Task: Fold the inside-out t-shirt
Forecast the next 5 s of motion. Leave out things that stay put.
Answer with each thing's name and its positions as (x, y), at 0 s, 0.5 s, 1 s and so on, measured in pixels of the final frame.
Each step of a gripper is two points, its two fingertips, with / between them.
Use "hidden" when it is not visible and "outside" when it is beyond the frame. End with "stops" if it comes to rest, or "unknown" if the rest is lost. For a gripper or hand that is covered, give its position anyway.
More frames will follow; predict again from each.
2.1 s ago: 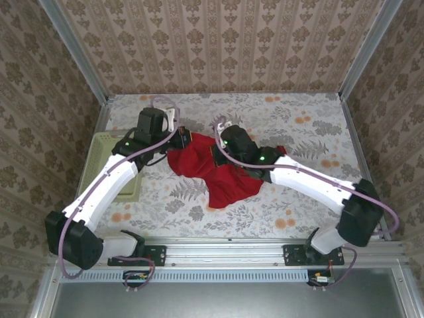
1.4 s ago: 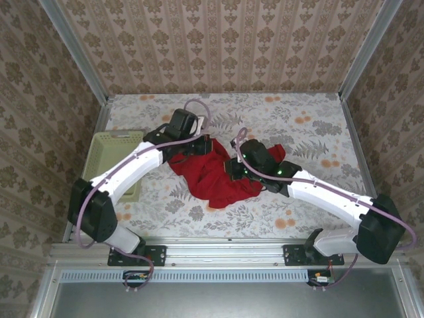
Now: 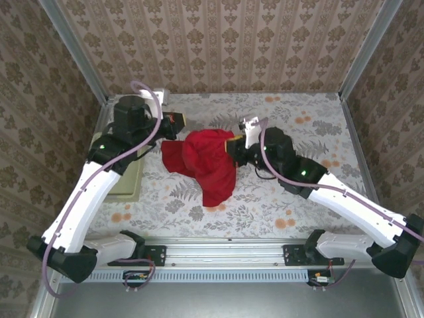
red t-shirt: (205, 161) (211, 175) (209, 174) (208, 172) (207, 172) (207, 172) (207, 172) (208, 171) stops
robot's left gripper: (184, 117)/(184, 117) (202, 157)/(207, 158) (206, 175)/(218, 180) (204, 167)/(204, 167) (210, 163)/(210, 163) (212, 161)/(212, 161) (212, 161)/(212, 161) (211, 141)/(212, 141) (213, 153)/(214, 153) (219, 158)/(220, 158) (219, 158)/(219, 158)
robot's right gripper: (226, 140)/(226, 140) (236, 170)/(237, 170) (223, 163)/(224, 163) (228, 164)/(230, 164) (230, 163)/(238, 161) (219, 174)/(226, 174) (226, 168)/(228, 168) (228, 179)/(229, 179) (237, 181)/(241, 180) (226, 172)/(238, 169) (232, 175)/(235, 175)

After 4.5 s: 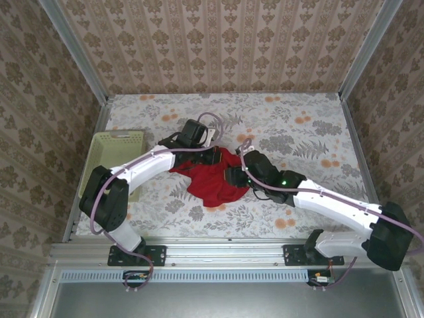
red t-shirt: (209, 171) (211, 170) (213, 170) (215, 169) (215, 168) (220, 166) (223, 161) (229, 187) (231, 189) (231, 189) (230, 182)
robot's left gripper: (219, 158)/(220, 158) (219, 158)/(219, 158) (219, 157)/(220, 158) (205, 162)/(217, 164) (189, 190)/(207, 195) (203, 182)/(205, 182) (188, 114)/(189, 114) (223, 152)/(223, 153) (186, 154)/(203, 159) (184, 173)/(198, 175) (184, 158)/(185, 158)
robot's right gripper: (228, 171)/(238, 169) (230, 175)/(236, 174) (239, 169)/(239, 169) (260, 160)/(260, 160) (275, 158)/(276, 159) (281, 157)/(281, 157) (307, 114)/(307, 114) (302, 162)/(302, 163) (318, 177)/(318, 177) (317, 179)/(318, 179) (322, 176)/(322, 176)

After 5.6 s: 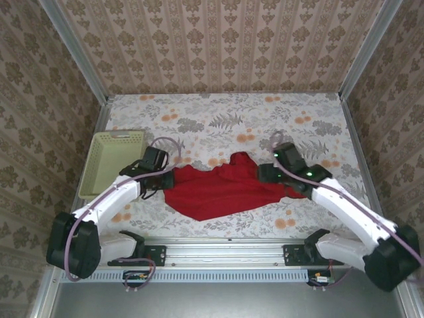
red t-shirt: (228, 187) (227, 187) (225, 186) (222, 163) (227, 163) (229, 175) (228, 169) (227, 155) (221, 142) (197, 140) (203, 141)
robot's left gripper: (169, 181)/(170, 181) (169, 181)/(170, 181) (167, 177)/(167, 177) (154, 145)/(155, 145) (159, 134)/(159, 134) (177, 160)/(181, 160) (177, 162)/(187, 162) (183, 166)/(183, 166) (152, 110)/(153, 110) (131, 70)/(131, 70) (216, 61)/(216, 61)
robot's right gripper: (261, 171)/(279, 170) (240, 182)/(254, 173) (257, 166)/(257, 166) (289, 133)/(290, 133) (297, 130)/(297, 130) (283, 160)/(283, 160) (279, 158)/(280, 158) (280, 154)/(281, 154) (297, 114)/(298, 114) (258, 134)/(258, 134) (267, 166)/(268, 166)

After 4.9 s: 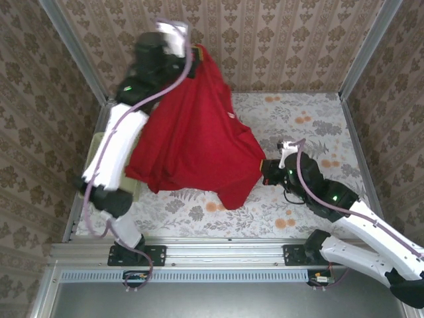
red t-shirt: (197, 138) (240, 162) (240, 162) (241, 157) (223, 140) (223, 159) stops
robot's left gripper: (198, 50)/(199, 50) (212, 123)/(229, 127) (168, 166)/(189, 167) (176, 161)/(177, 161) (146, 102)/(146, 102) (167, 108)/(170, 107) (157, 142)/(174, 139) (158, 176)/(171, 173) (163, 175)/(164, 174) (165, 159)/(165, 159) (161, 156)/(162, 155)
robot's right gripper: (263, 161)/(263, 161) (285, 170)/(286, 170) (289, 166)/(289, 166) (297, 156)/(297, 156) (316, 129)/(316, 130) (302, 133)/(303, 133) (298, 138)/(309, 146) (294, 170)/(304, 178) (293, 172)/(294, 172) (294, 165)/(299, 167) (291, 179)/(292, 179)

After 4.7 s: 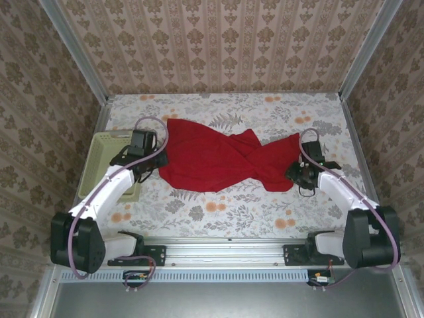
robot's right gripper: (289, 174)/(296, 179) (294, 175)/(294, 176) (272, 147)/(272, 147) (270, 149)/(279, 150) (265, 160)/(278, 163) (259, 157)/(273, 158) (263, 160)/(276, 160) (280, 170)/(291, 171) (273, 165)/(284, 164) (269, 165)/(281, 164) (284, 156)/(284, 156)

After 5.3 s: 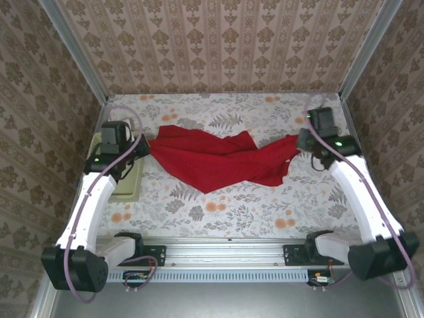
red t-shirt: (223, 158) (244, 148) (247, 141) (239, 134) (244, 129) (247, 136) (263, 162) (251, 146) (232, 76) (226, 108) (232, 152)
robot's left gripper: (144, 143)/(145, 143) (115, 114)/(115, 114) (110, 99)/(110, 99) (147, 95)/(148, 95) (118, 63)/(118, 63) (168, 167)/(168, 167) (149, 149)/(150, 149) (162, 104)/(162, 104) (110, 17)/(110, 17) (162, 136)/(162, 136) (164, 193)/(165, 192)
robot's right gripper: (309, 139)/(309, 139) (372, 114)/(372, 115) outside (344, 67)/(344, 67) (393, 56)/(394, 56) (318, 165)/(319, 165) (367, 144)/(367, 144) (327, 86)/(328, 86) (371, 2)/(372, 3) (311, 129)/(311, 129) (313, 188)/(313, 188)

